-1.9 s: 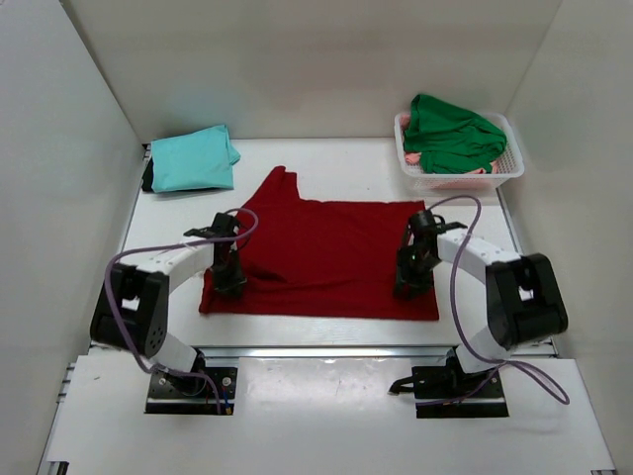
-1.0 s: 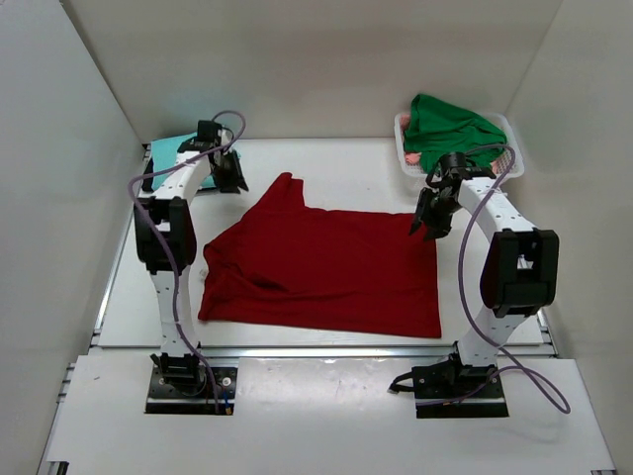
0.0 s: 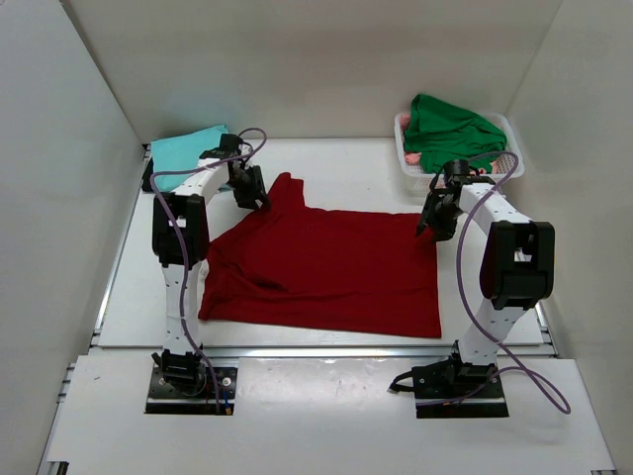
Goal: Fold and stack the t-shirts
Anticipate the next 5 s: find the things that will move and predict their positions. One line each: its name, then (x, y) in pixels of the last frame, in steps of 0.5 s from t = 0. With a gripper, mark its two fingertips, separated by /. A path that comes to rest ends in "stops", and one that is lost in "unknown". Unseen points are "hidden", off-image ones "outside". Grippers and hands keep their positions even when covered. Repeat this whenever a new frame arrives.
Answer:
red t-shirt: (319, 266) (319, 266) (319, 266) (320, 266) (320, 265) (320, 265) (322, 266) (319, 284) stops
robot's left gripper: (259, 209)/(270, 205) (254, 203)/(268, 198) (258, 200)/(264, 198) (256, 203)/(270, 196) (270, 198)/(272, 196) (264, 191)/(264, 191) (253, 199)/(253, 199) (242, 249)/(242, 249) (233, 266)/(242, 263) (234, 256)/(242, 252) (235, 258)/(243, 254)
robot's right gripper: (419, 235)/(432, 240) (427, 225)/(442, 232) (424, 214)/(430, 217) (425, 214)/(427, 215) (424, 214)/(427, 215) (423, 209)/(425, 211) (431, 211)/(433, 213) (431, 246)/(433, 248) (430, 266)/(434, 269) (431, 258)/(435, 261) (435, 283)/(443, 288)

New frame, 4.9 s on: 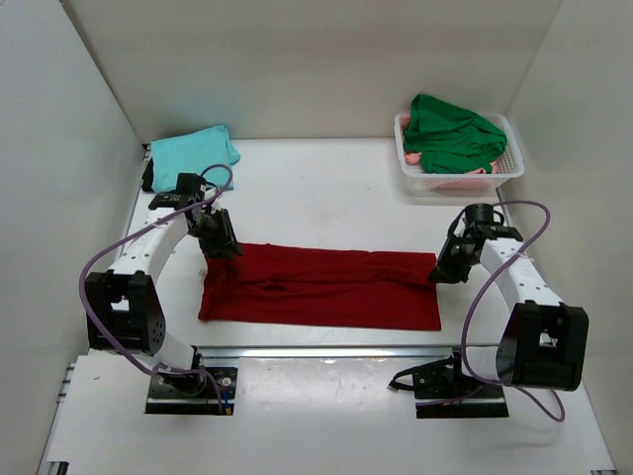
red t-shirt: (318, 286) (318, 286) (318, 286) (318, 286) (312, 281) (314, 283) (315, 281) (316, 273) (321, 267) (324, 270) (324, 272)
robot's left gripper: (235, 257)/(242, 253) (229, 268)/(242, 263) (231, 277)/(244, 271) (243, 272)/(243, 272) (242, 228)/(242, 228) (245, 246)/(245, 246) (244, 245)/(244, 245) (239, 203)/(239, 203) (243, 212)/(243, 212) (245, 225)/(245, 225) (248, 234)/(248, 234)
robot's right gripper: (430, 277)/(436, 280) (434, 280)/(442, 285) (426, 284)/(437, 291) (431, 298)/(437, 301) (430, 272)/(437, 277) (422, 294)/(431, 300) (420, 291)/(422, 292) (430, 232)/(432, 233) (437, 201)/(439, 202) (435, 198)/(437, 199) (412, 209)/(419, 213)

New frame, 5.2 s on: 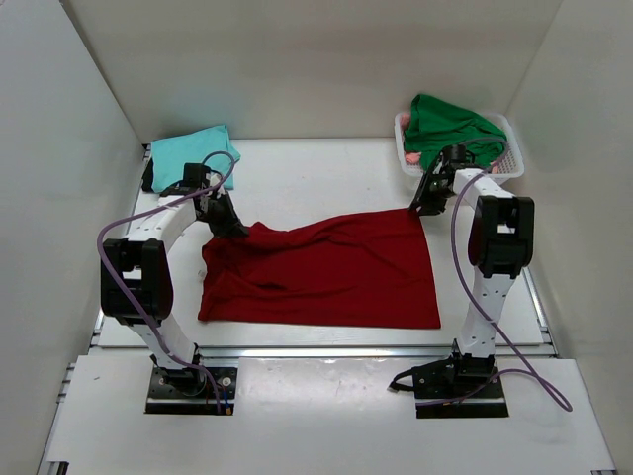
robot's left gripper: (248, 234)/(248, 234) (248, 234)/(248, 234) (248, 234)/(248, 234) (248, 234)/(248, 234) (248, 234)/(248, 234) (248, 233)/(248, 233) (250, 233)/(250, 233) (251, 234)/(251, 234) (249, 234)/(249, 234) (245, 242)/(245, 242) (240, 260)/(240, 260)
robot's right gripper: (411, 210)/(418, 214) (413, 209)/(421, 212) (410, 211)/(415, 212) (414, 208)/(416, 209) (426, 199)/(430, 201) (409, 213)/(415, 215) (417, 212)/(423, 214) (410, 206)/(420, 211) (416, 208)/(418, 209) (432, 214)/(434, 215) (426, 240)/(428, 241)

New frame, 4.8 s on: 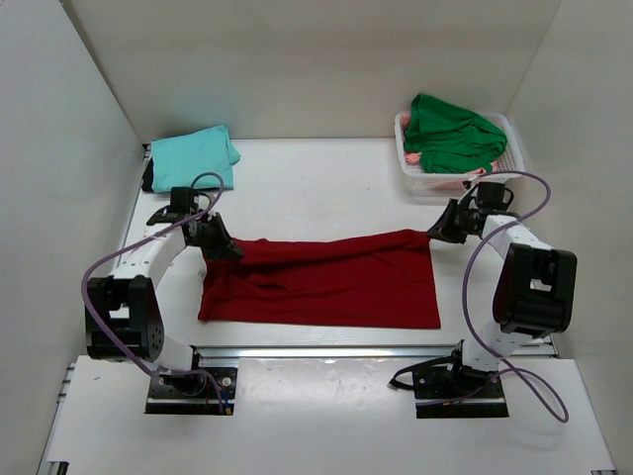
red t-shirt: (322, 282) (321, 284) (320, 285) (319, 285) (319, 285) (319, 286) (319, 285) (320, 278) (322, 251) (308, 242) (308, 241)
robot's left gripper: (242, 255)/(242, 255) (238, 262)/(238, 262) (237, 270)/(237, 270) (228, 276)/(237, 270) (248, 257)/(255, 252) (246, 273)/(253, 268) (249, 266)/(258, 262) (269, 238)/(276, 236) (308, 191)/(312, 190) (320, 173)/(324, 170) (294, 176)/(294, 176)
robot's right gripper: (426, 233)/(428, 234) (426, 252)/(428, 253) (435, 262)/(438, 263) (441, 260)/(452, 265) (416, 243)/(423, 245) (397, 285)/(403, 286) (399, 249)/(406, 250) (396, 285)/(405, 287) (342, 311)/(353, 314) (315, 308)/(326, 310) (347, 256)/(358, 256)

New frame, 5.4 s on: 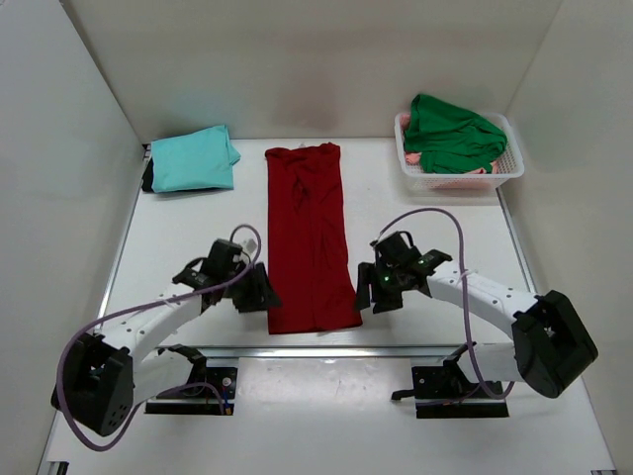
red t-shirt: (308, 241) (308, 241) (306, 249) (306, 232) (305, 217) (304, 215) (305, 216) (322, 255) (331, 263) (331, 243) (331, 240)
robot's left gripper: (268, 307)/(280, 303) (266, 324)/(280, 320) (269, 333)/(269, 333) (272, 283)/(272, 283) (260, 225)/(271, 216) (255, 262)/(271, 251) (279, 267)/(279, 267) (277, 302)/(277, 302) (288, 271)/(288, 271) (281, 208)/(296, 189) (283, 223)/(297, 207)
robot's right gripper: (355, 308)/(373, 310) (347, 323)/(364, 325) (349, 336)/(352, 336) (345, 285)/(348, 286) (340, 208)/(351, 212) (344, 257)/(356, 261) (335, 261)/(338, 261) (358, 308)/(360, 309) (372, 295)/(374, 296) (378, 204)/(391, 216) (370, 217)/(383, 225)

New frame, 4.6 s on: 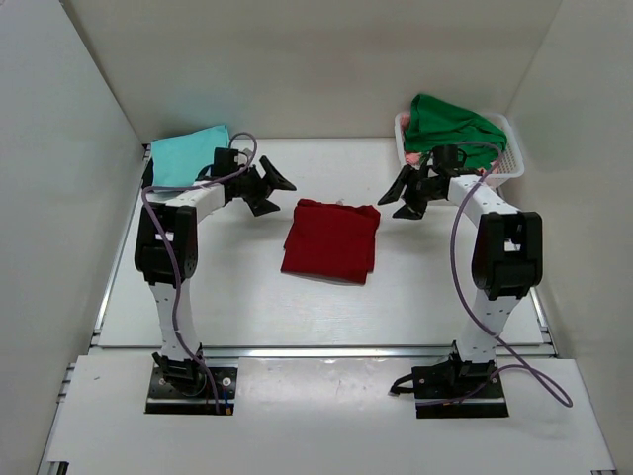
red t-shirt: (331, 240) (331, 240) (331, 240) (335, 231) (339, 226) stops
robot's left gripper: (281, 208)/(295, 190) (283, 222)/(297, 206) (295, 211)/(309, 196) (298, 188)/(309, 171) (290, 195)/(301, 178) (281, 216)/(294, 200) (275, 224)/(287, 216) (274, 232)/(283, 226) (275, 225)/(294, 218) (285, 219)/(309, 216) (307, 225)/(316, 226)
robot's right gripper: (379, 204)/(392, 215) (369, 217)/(382, 225) (363, 220)/(365, 221) (369, 202)/(370, 204) (379, 191)/(387, 195) (364, 225)/(369, 227) (368, 204)/(380, 207) (408, 222)/(421, 226) (355, 233)/(370, 233) (369, 230)/(384, 232) (386, 226)/(400, 230)

